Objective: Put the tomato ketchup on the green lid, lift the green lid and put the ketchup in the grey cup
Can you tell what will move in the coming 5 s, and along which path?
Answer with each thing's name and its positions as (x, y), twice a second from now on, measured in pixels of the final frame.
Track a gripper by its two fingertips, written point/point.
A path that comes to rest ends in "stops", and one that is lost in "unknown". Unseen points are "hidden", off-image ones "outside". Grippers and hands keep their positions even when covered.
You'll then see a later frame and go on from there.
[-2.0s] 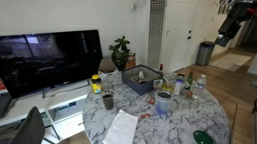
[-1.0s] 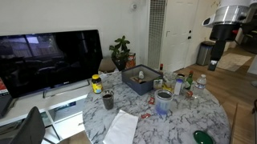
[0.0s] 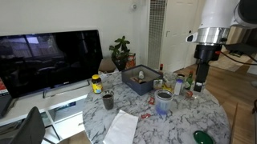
gripper: (197, 84)/(197, 91) (175, 93)/(170, 103) (168, 102)/(164, 113) (167, 101)/(162, 111) (161, 106)/(151, 112) (157, 112)/(146, 117) (152, 117)/(143, 121) (151, 113)/(142, 117) (149, 114)/(144, 116) (149, 114)/(144, 116) (146, 115)/(146, 115)

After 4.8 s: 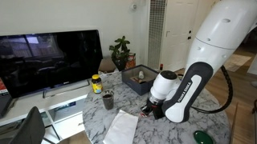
gripper: (147, 114)/(146, 115) (146, 115)/(146, 115) (156, 120)/(156, 120) (170, 115)/(168, 117) (162, 109)/(154, 112) (154, 113)/(143, 116) (149, 111)/(138, 115) (145, 113)/(139, 116) (146, 114)/(140, 117) (149, 112)/(141, 115) (146, 114)/(144, 115)

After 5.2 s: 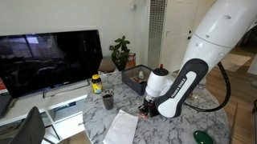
red ketchup packet: (143, 115) (146, 117) (161, 124) (187, 129) (205, 129) (206, 132) (203, 135) (195, 135) (187, 135) (178, 135) (170, 135)
green round lid: (203, 138) (203, 138) (203, 138) (203, 138) (203, 138) (203, 138) (201, 138) (195, 138) (188, 137) (180, 137) (172, 137)
gripper: (146, 115)/(145, 115) (146, 115)/(146, 115) (162, 121)/(162, 121) (194, 131)/(194, 131) (205, 125)/(205, 125) (208, 129)/(208, 129) (203, 130)/(203, 130) (197, 132)/(197, 132) (187, 132)/(187, 132) (179, 134)/(179, 134) (168, 132)/(168, 132)

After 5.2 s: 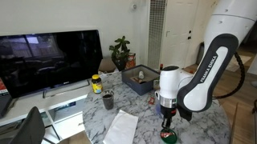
red ketchup packet: (166, 135) (166, 135) (167, 134) (167, 134) (167, 134) (167, 134) (167, 133) (168, 132) (168, 130) (172, 129) (176, 123)
green round lid: (169, 136) (169, 136) (169, 136) (169, 136) (169, 136) (169, 136) (169, 135) (169, 134) (168, 133) (172, 132) (176, 126)
gripper: (167, 131)/(167, 132) (172, 129)/(170, 136) (178, 124)/(172, 134) (180, 123)/(172, 131) (179, 126)/(173, 132) (177, 128)/(172, 133) (175, 129)/(172, 132) (174, 130)/(172, 131) (173, 130)/(173, 130) (176, 128)/(176, 128) (184, 119)/(184, 119)

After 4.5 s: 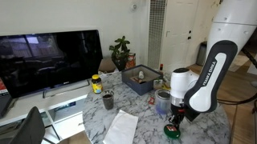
red ketchup packet: (172, 128) (176, 123) (180, 118) (182, 111) (176, 98) (172, 87) (168, 89) (167, 91) (165, 90) hidden hidden
green round lid: (172, 132) (177, 126) (181, 120) (184, 113) (177, 100) (174, 88) (172, 87) (171, 89) (170, 86) (169, 86) (167, 92)
gripper: (177, 128)/(177, 128) (185, 118)/(185, 118) (188, 110)/(188, 110) (187, 109)/(187, 109) (181, 95)/(181, 95) (178, 82)/(178, 82) (176, 81)/(176, 82) (175, 84)/(175, 84) (175, 79)/(175, 79) (175, 80)/(175, 80) (172, 84)/(172, 85)

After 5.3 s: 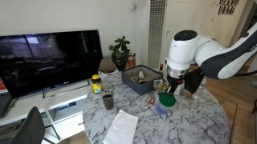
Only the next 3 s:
green round lid: (167, 100) (168, 115) (170, 130) (168, 136) (165, 135) stops
gripper: (171, 94)/(171, 94) (171, 116)/(171, 116) (172, 130)/(172, 131) (168, 127)/(168, 127) (167, 122)/(166, 127) (170, 103)/(167, 113) (183, 78)/(177, 86)

